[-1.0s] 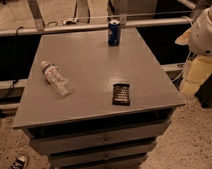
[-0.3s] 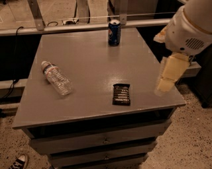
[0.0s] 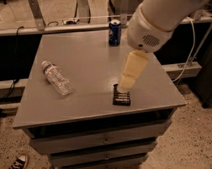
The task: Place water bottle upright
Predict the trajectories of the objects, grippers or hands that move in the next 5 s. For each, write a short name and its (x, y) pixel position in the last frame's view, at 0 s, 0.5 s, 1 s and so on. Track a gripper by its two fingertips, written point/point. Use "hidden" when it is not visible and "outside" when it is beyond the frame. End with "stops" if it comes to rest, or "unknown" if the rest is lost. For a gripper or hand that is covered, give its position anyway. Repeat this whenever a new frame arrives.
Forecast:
clear plastic water bottle: (57, 79) (57, 79) (57, 79) (57, 79) (57, 79) (57, 79) (57, 79) (58, 75) (57, 66) (60, 50) (65, 38)
robot gripper with yellow fingers: (122, 91)/(123, 36) (73, 89)/(83, 37) (36, 90)/(55, 41) (34, 90)/(58, 47) (31, 89)/(61, 53) (32, 88)/(63, 58) (37, 86)/(66, 60) (43, 77)/(60, 63) (44, 67)/(57, 56) (48, 48)/(58, 39) (52, 35)/(62, 25)

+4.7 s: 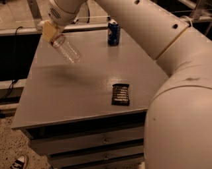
clear plastic water bottle: (62, 44) (67, 35) (75, 34) (82, 36) (87, 39) (94, 43) (104, 46) (107, 47) (109, 49) (111, 50) (112, 51)
robot gripper with yellow fingers: (48, 41)/(59, 32) (54, 31)/(63, 21) (63, 31)/(70, 18) (71, 34)/(77, 19) (77, 37)/(82, 21) (86, 42)/(91, 26) (97, 46)/(103, 30) (102, 45)/(108, 31) (105, 46)/(110, 32) (107, 48)/(112, 34) (107, 50)/(113, 36)

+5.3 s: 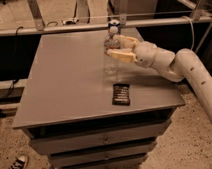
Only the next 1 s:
robot gripper with yellow fingers: (108, 52)/(114, 37) (115, 58)/(125, 33) (122, 65)/(135, 29)

